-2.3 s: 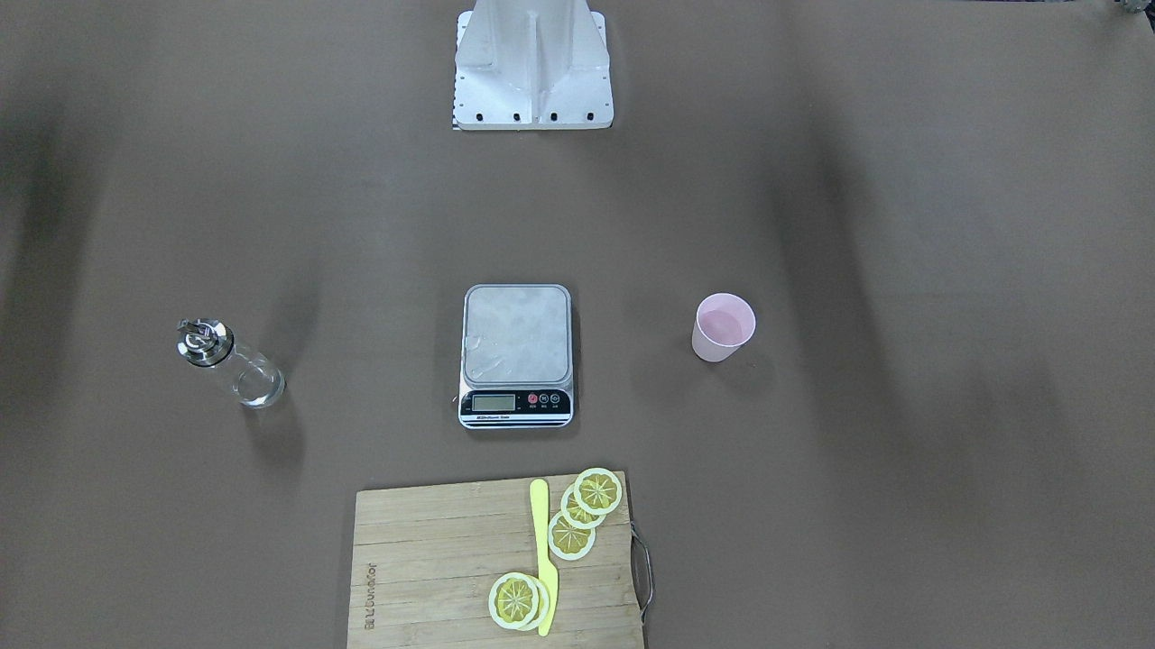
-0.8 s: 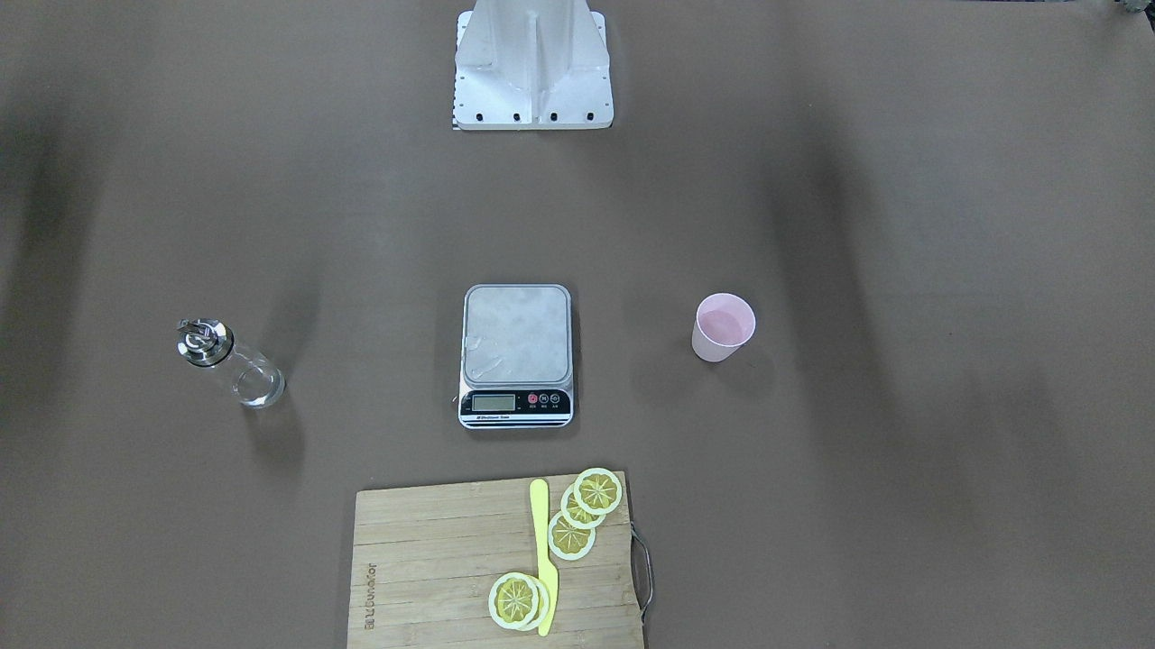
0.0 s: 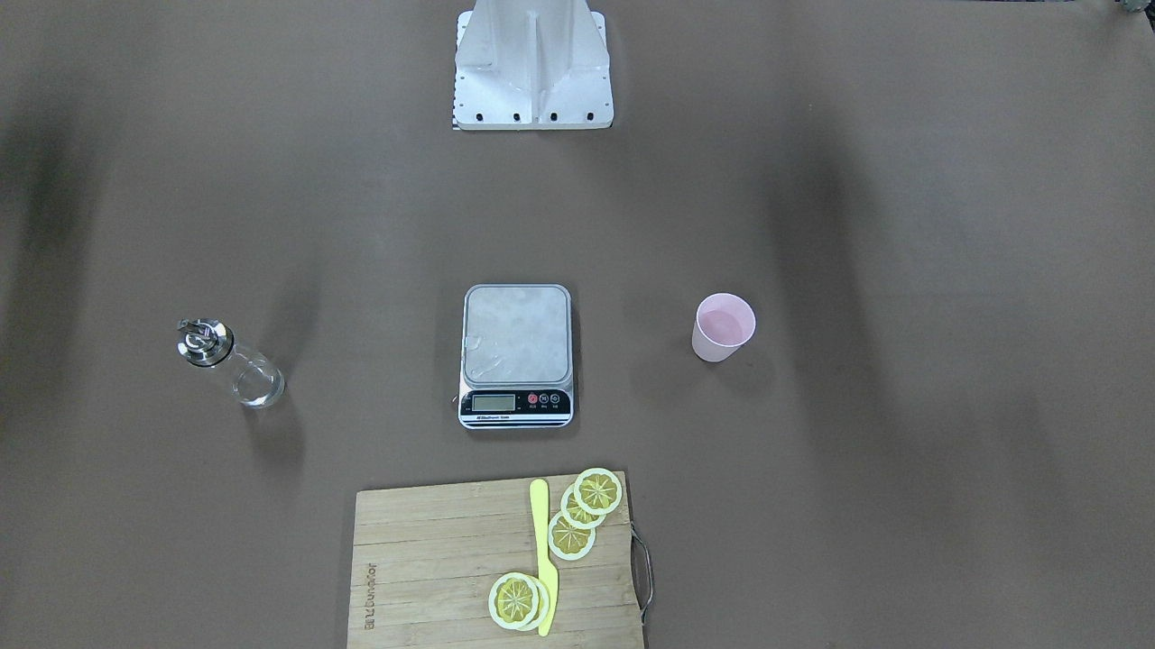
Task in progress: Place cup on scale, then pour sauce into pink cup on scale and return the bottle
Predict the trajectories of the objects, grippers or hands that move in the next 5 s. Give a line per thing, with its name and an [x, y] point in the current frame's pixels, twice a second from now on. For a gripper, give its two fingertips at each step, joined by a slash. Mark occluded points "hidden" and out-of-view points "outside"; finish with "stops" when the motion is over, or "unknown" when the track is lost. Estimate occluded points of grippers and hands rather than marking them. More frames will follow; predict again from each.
robot's left gripper: outside outside outside outside outside outside outside/[1134, 257] [1013, 277]/[950, 283] [880, 298]/[821, 311] [796, 312]/[738, 325] [780, 317]/[726, 328]

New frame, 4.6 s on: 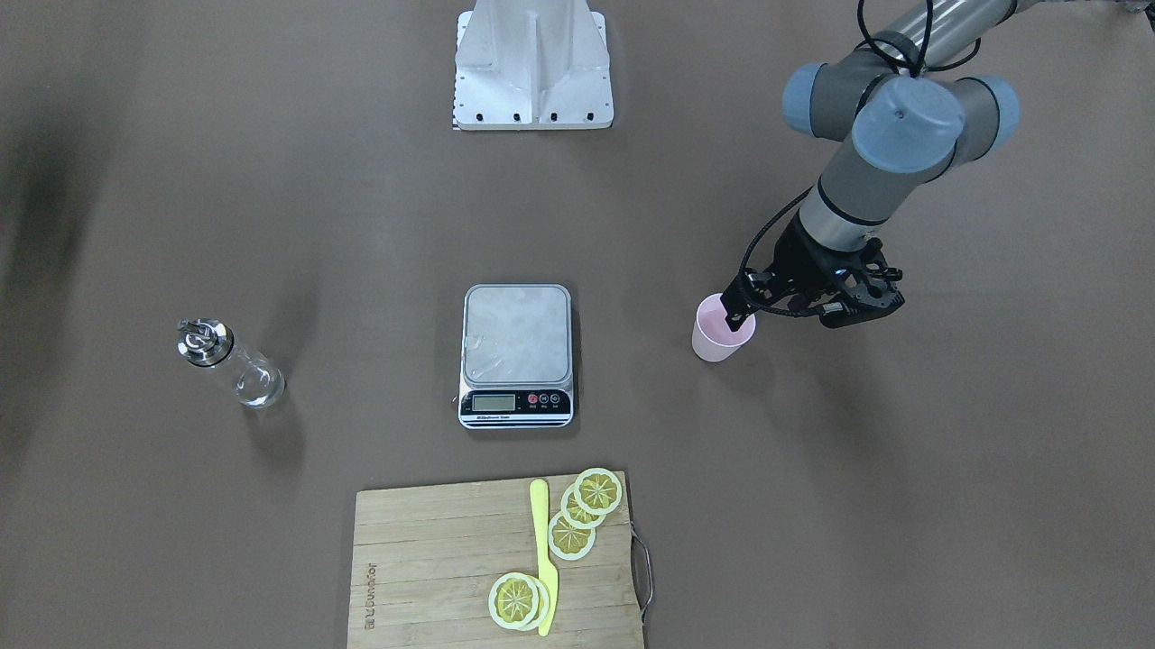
pink cup: [724, 326] [724, 326] [730, 321] [739, 313] [715, 312] [655, 321] [591, 313] [550, 308] [538, 318] [530, 324] [527, 323]
robot's left gripper: [789, 314]/[732, 326] [778, 319]/[727, 329] [765, 321]/[729, 329] [747, 316]/[745, 316] [773, 299]/[772, 299] [707, 304]/[705, 305] [607, 297]/[606, 298] [568, 294]/[567, 295] [559, 306]/[558, 307] [556, 304]/[551, 307] [577, 285]/[529, 309]

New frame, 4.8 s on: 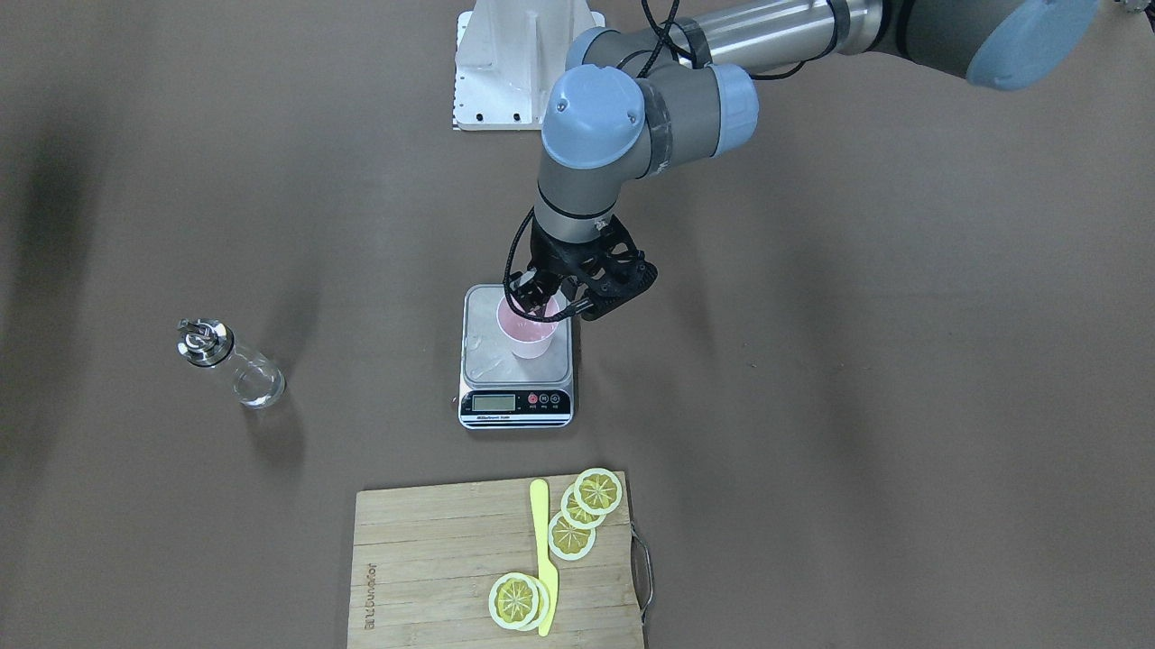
robot's left gripper: [563, 299]/[542, 310] [602, 268]/[542, 295] [662, 236]/[597, 256] [676, 238]/[612, 259] [687, 246]/[625, 268] [691, 251]/[629, 272] [690, 258]/[628, 280] [691, 262]/[629, 284] [690, 264]/[629, 286] [687, 272]/[626, 294] [686, 273]/[625, 294]
robot's right gripper: outside outside [39, 229]/outside [195, 198]/[116, 219] [258, 213]/[180, 228] [260, 250]/[178, 265] [247, 277]/[165, 289] [249, 313]/[172, 329] [257, 331]/[184, 348] [268, 333]/[197, 352] [275, 349]/[202, 368]

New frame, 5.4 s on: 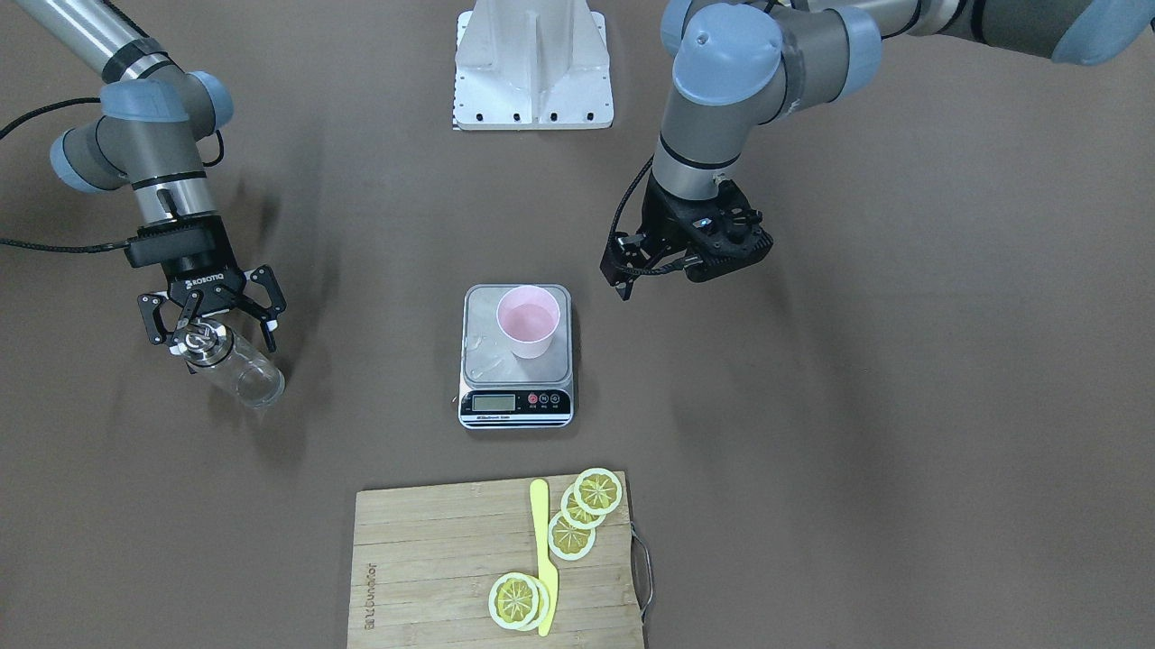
clear glass bottle with metal spout: [233, 364] [230, 381] [227, 398] [224, 414] [287, 392] [344, 370] [357, 354] [369, 338] [380, 329] [388, 333] [396, 336]
robot's left gripper: [686, 273]/[625, 295] [686, 273]/[625, 295] [689, 274]/[628, 295] [740, 298]/[674, 315] [893, 314]/[819, 323] [1007, 314]/[930, 323] [1032, 323]/[955, 334] [1035, 329]/[959, 341] [1036, 339]/[961, 351] stops
robot's right gripper: [269, 354]/[198, 372] [254, 367]/[201, 380] [231, 391]/[171, 405] [253, 414]/[188, 433] [300, 409]/[237, 424] [361, 369]/[319, 372] [362, 344]/[339, 337] [359, 330]/[351, 318] [394, 341]/[393, 329] [397, 348]/[400, 336] [391, 344]/[403, 330]

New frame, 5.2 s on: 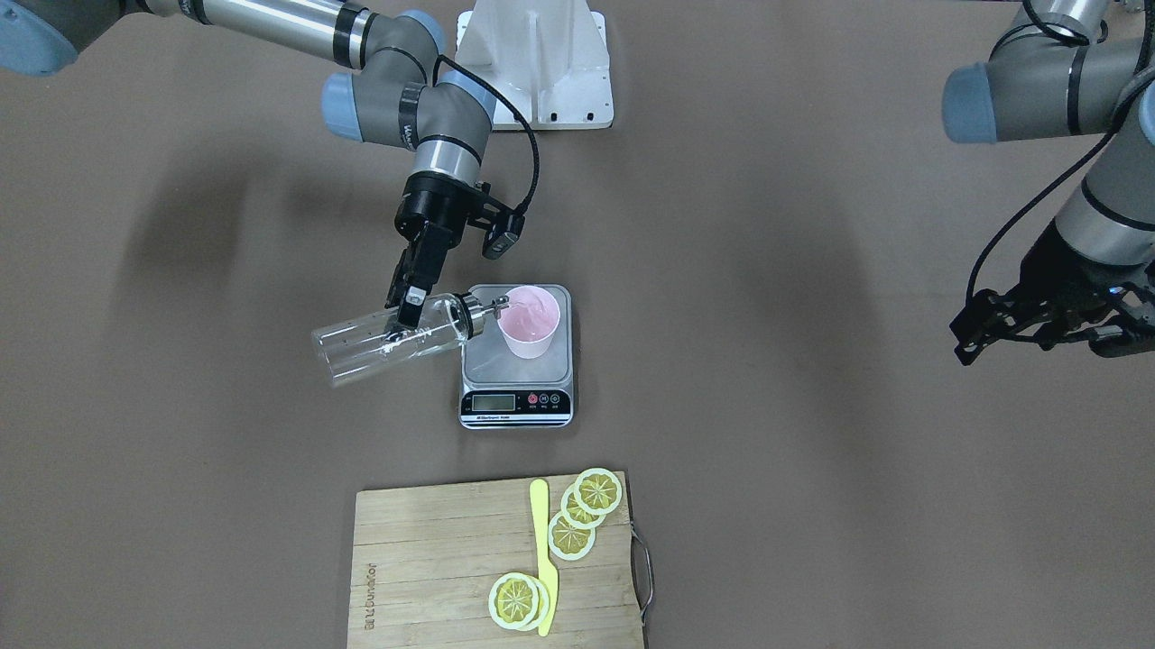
clear glass bottle with metal spout: [399, 337] [396, 338] [394, 338] [392, 339] [392, 334] [273, 361] [144, 390] [72, 406] [64, 407] stops
robot's right gripper: [389, 343]/[403, 329] [390, 341]/[404, 326] [385, 344]/[388, 327] [396, 346]/[377, 331] [410, 343]/[367, 335] [304, 355]/[240, 357] [155, 387]/[82, 396] [102, 413]/[36, 420] [93, 407]/[30, 413] stops

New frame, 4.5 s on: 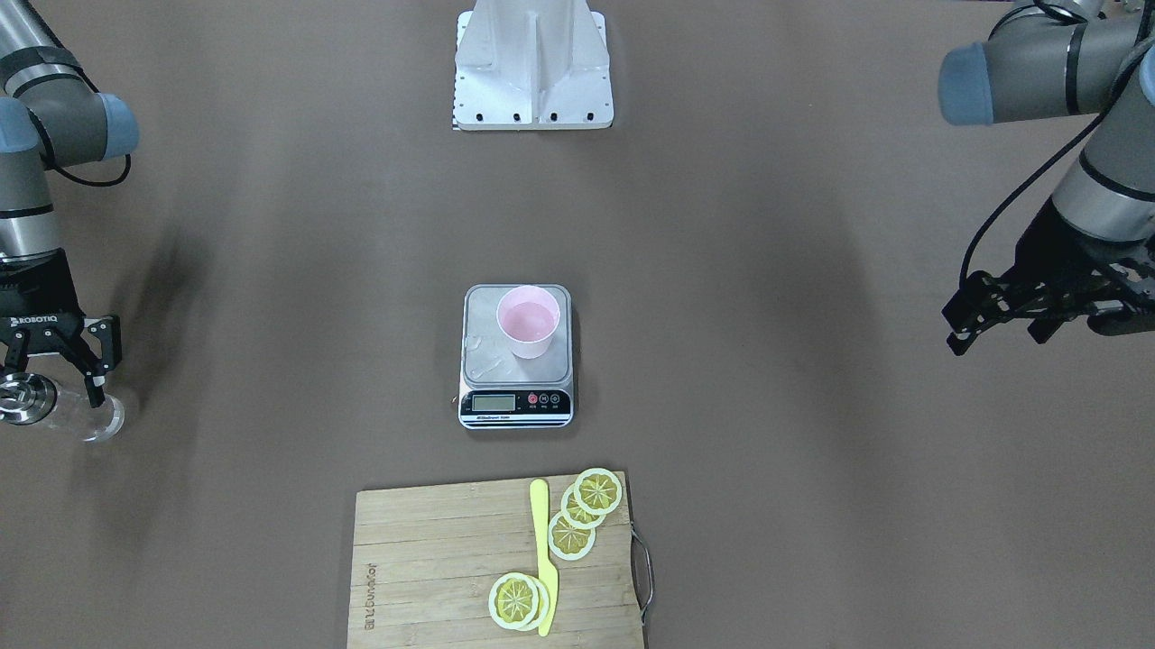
robot's left gripper: [1032, 339]/[956, 349] [1032, 340]/[956, 350] [1032, 340]/[956, 350] [1032, 340]/[956, 350] [1033, 342]/[957, 351] [1034, 342]/[958, 353] [1035, 342]/[959, 352] [1035, 345]/[960, 356] [1053, 357]/[980, 371] outside/[1134, 305] outside
robot's right gripper: [91, 405]/[29, 411] [91, 406]/[29, 412] [93, 406]/[32, 412] [105, 398]/[30, 407] [89, 351]/[3, 362] [59, 264]/outside outside outside outside outside outside

